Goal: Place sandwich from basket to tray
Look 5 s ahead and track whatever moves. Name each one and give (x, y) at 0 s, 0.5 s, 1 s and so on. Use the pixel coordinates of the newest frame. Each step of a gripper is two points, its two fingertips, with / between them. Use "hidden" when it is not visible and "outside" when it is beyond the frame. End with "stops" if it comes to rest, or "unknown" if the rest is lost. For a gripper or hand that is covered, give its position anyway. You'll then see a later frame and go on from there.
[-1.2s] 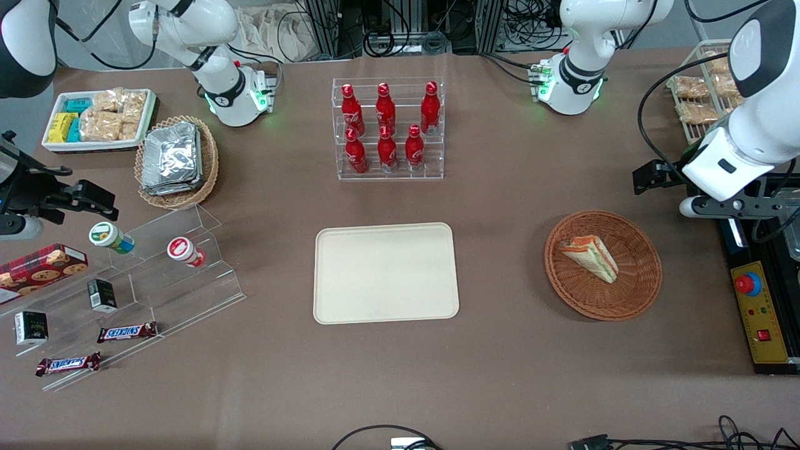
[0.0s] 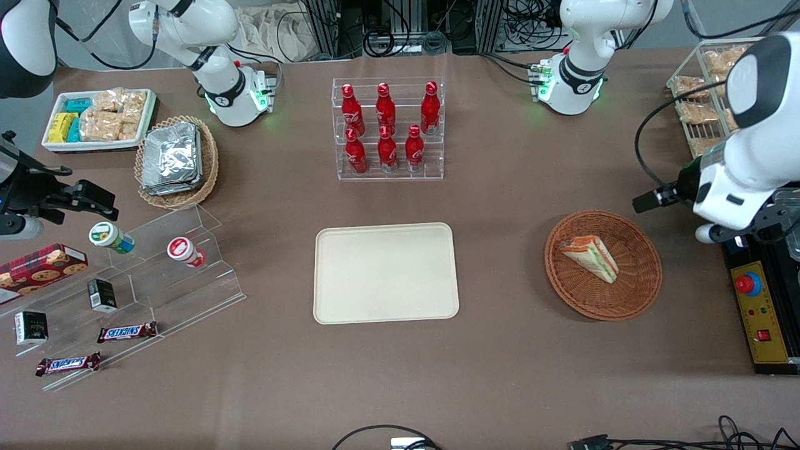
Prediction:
wrapped triangular sandwich: (591, 256) (591, 256) (591, 256) (591, 256) (591, 256) (582, 255) (522, 255) (484, 259) (451, 264) hidden hidden
gripper: (637, 208)/(679, 193) (609, 241)/(639, 216) (586, 264)/(611, 240) (577, 270)/(598, 247) (581, 266)/(591, 255) (577, 257)/(584, 253) (517, 251)/(526, 250) (452, 248)/(460, 249) (441, 256)/(449, 257) (442, 259)/(449, 259) (438, 262)/(444, 263)

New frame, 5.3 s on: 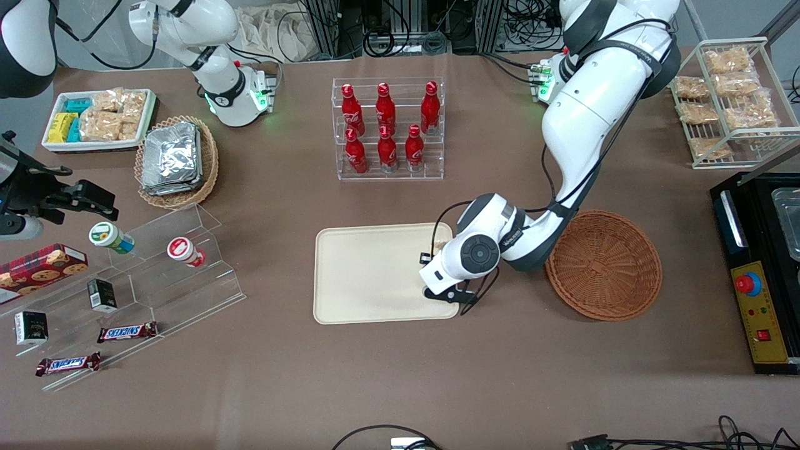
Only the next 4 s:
gripper: (434, 264)/(446, 265) (454, 274)/(489, 276) (546, 247)/(590, 241) (612, 195)/(664, 195) (637, 192)/(689, 195) (622, 188)/(670, 192) (629, 180)/(678, 182) stops

